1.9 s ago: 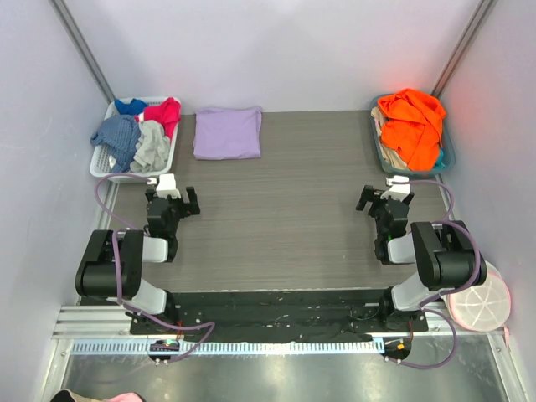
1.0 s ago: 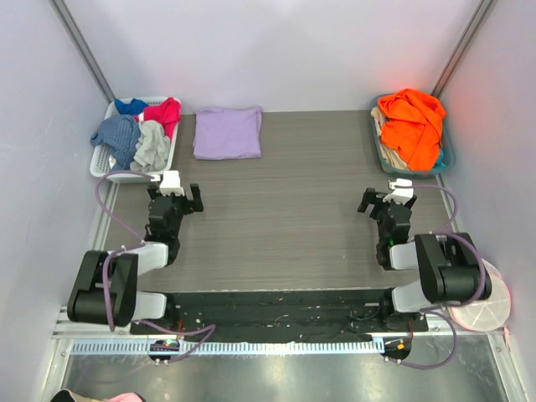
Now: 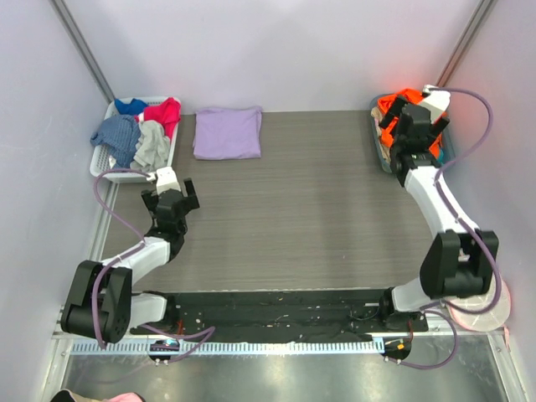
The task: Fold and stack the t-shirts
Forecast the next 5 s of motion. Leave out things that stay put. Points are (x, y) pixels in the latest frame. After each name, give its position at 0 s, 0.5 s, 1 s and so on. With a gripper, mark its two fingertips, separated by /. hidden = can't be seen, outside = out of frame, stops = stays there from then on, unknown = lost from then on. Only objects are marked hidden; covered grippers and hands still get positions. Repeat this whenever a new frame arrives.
orange t-shirt: (413, 127) (413, 127) (413, 127) (414, 122) (420, 110) (374, 110) (347, 151) (342, 166) (340, 169) stops
teal t-shirt: (417, 142) hidden hidden hidden (416, 141) (378, 161) (325, 196) (311, 205) stops
robot's left gripper: (159, 199)/(187, 191) (161, 197)/(189, 190) (161, 197)/(189, 190) (162, 197)/(190, 191) (163, 198)/(190, 192) (163, 197)/(190, 191) (163, 197)/(190, 191) (167, 189)/(195, 182) (233, 190)/(257, 192) (279, 170)/(302, 178) (304, 184)/(311, 188)
robot's right gripper: (395, 115)/(423, 129) (414, 109)/(437, 124) (407, 112)/(429, 126) (412, 120)/(413, 120) (422, 100)/(423, 100) (377, 50)/(378, 51) (350, 127)/(351, 127) (348, 133)/(349, 134) (344, 138)/(344, 138) stops

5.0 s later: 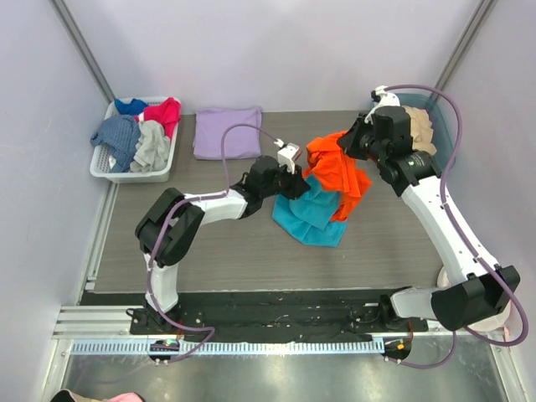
orange t-shirt: (338, 171) (336, 180) (333, 192) (336, 199) (336, 203) (335, 207) (336, 204) (343, 195) (397, 144) (398, 158) (389, 161)
teal t-shirt: (311, 208) (292, 205) (268, 202) (261, 207) (253, 209) (243, 212) (219, 228) (208, 236) stops
robot's left gripper: (306, 185)/(310, 187) (291, 184)/(292, 184) (241, 169)/(241, 169) (224, 178)/(224, 178) (213, 180)/(214, 180) (194, 180)/(194, 180) (183, 183)/(183, 183) (199, 187)/(200, 187) (210, 202)/(210, 202) (214, 207)/(215, 207) (215, 213)/(216, 213)
robot's right gripper: (342, 141)/(342, 141) (356, 149)/(357, 149) (364, 168)/(364, 168) (364, 180)/(365, 180) (363, 184)/(365, 185) (364, 184)/(367, 185) (368, 187)/(369, 187) (378, 138)/(379, 139) (471, 35)/(472, 36) (413, 97)/(439, 113) (390, 143)/(416, 158)

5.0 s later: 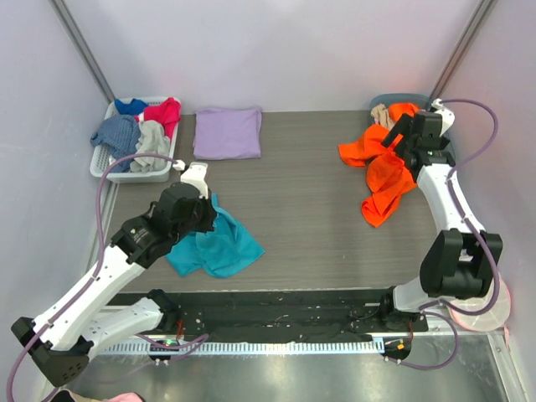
orange t-shirt: (389, 161) (389, 161) (390, 161) (388, 157) (411, 97) (412, 110) (416, 124) stops
robot's left gripper: (215, 212)/(216, 212) (214, 216)/(214, 216) (215, 218)/(216, 218) (214, 218)/(214, 218) (214, 218)/(214, 218) (214, 221)/(214, 221) (216, 215)/(216, 215) (213, 214)/(213, 214) (210, 216)/(210, 216) stops
robot's right gripper: (391, 141)/(417, 157) (381, 160)/(405, 173) (389, 164)/(401, 170) (392, 159)/(393, 160) (445, 54)/(446, 54) (412, 101)/(434, 116) (388, 113)/(413, 131) (294, 216)/(320, 218) (257, 254)/(282, 249) (237, 255)/(255, 251) (272, 243)/(273, 243)

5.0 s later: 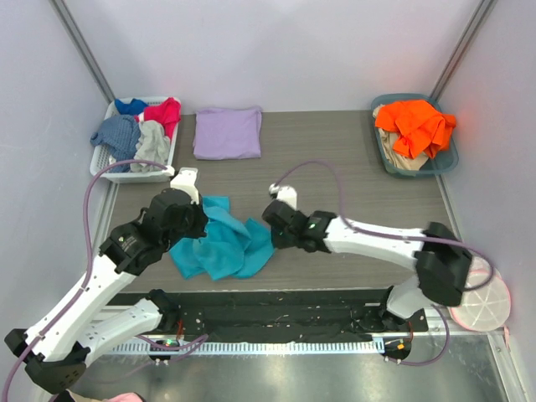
teal t-shirt: (220, 240) (254, 237) (272, 235) (267, 223) (273, 194) (276, 186) (280, 220) (289, 248) (285, 239) stops
robot's left gripper: (207, 218)/(207, 218) (209, 218)/(209, 218) (204, 219)/(205, 219) (182, 201)/(182, 201) (180, 167)/(181, 167) (183, 155)/(184, 155) (162, 213)/(163, 213) (226, 189)/(226, 189) (223, 167)/(250, 171) (217, 170)/(247, 173) (215, 234)/(242, 233)
robot's right gripper: (275, 238)/(275, 238) (332, 210)/(332, 210) (368, 212)/(368, 212) (388, 197)/(388, 197) (418, 147)/(418, 147) (422, 130)/(422, 130) (435, 168)/(435, 168) (398, 163)/(398, 163) (350, 166)/(379, 172) (342, 168)/(372, 173) (335, 196)/(365, 201)

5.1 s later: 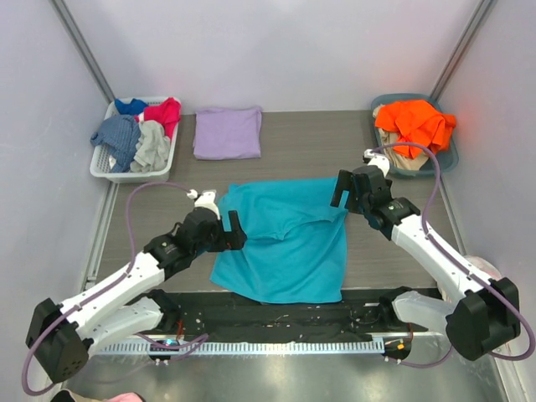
teal t-shirt: (285, 237) (285, 237) (285, 237) (285, 237) (285, 237) (285, 237) (285, 237) (285, 234) (286, 225) stops
robot's left gripper: (219, 238)/(246, 236) (252, 259)/(279, 261) (242, 255)/(269, 254) (242, 257)/(267, 255) (237, 260)/(261, 258) (235, 261)/(259, 259) (232, 263)/(256, 261) (231, 264)/(254, 262) (227, 264)/(250, 261) (232, 266)/(255, 264) (253, 263)/(253, 263)
robot's right gripper: (336, 196)/(365, 202) (337, 200)/(366, 206) (330, 205)/(358, 211) (287, 238)/(312, 235) (276, 238)/(293, 237) (276, 239)/(285, 238) (276, 235)/(276, 235) (260, 179)/(260, 179) (282, 130)/(307, 132) (307, 170)/(335, 170) (318, 196)/(345, 196)

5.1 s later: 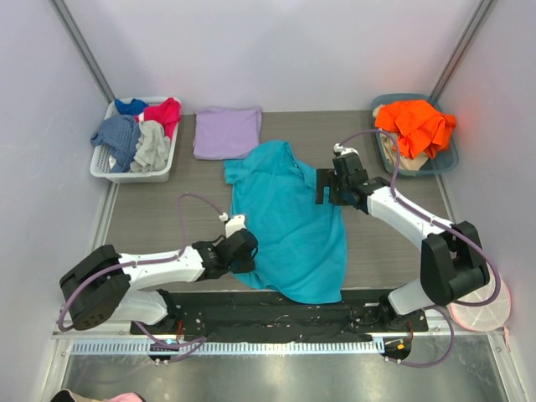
teal t-shirt: (289, 222) (280, 213) (271, 203) (269, 202) (272, 202) (273, 204) stops
robot's left gripper: (252, 263)/(252, 263) (213, 224)/(213, 224) (220, 182)/(220, 182) (217, 189)/(218, 189) (213, 193)/(213, 193) (205, 185)/(205, 185) (209, 168)/(210, 168) (191, 164)/(219, 158) (214, 237)/(238, 232) (206, 250)/(222, 244) (211, 251)/(222, 247)
robot's right gripper: (319, 198)/(346, 198) (326, 201)/(354, 203) (332, 214)/(361, 216) (330, 203)/(358, 203) (345, 200)/(345, 200) (337, 218)/(337, 218) (343, 215)/(370, 225) (345, 214)/(374, 225) (338, 224)/(366, 234) (335, 229)/(362, 239) (335, 229)/(362, 239)

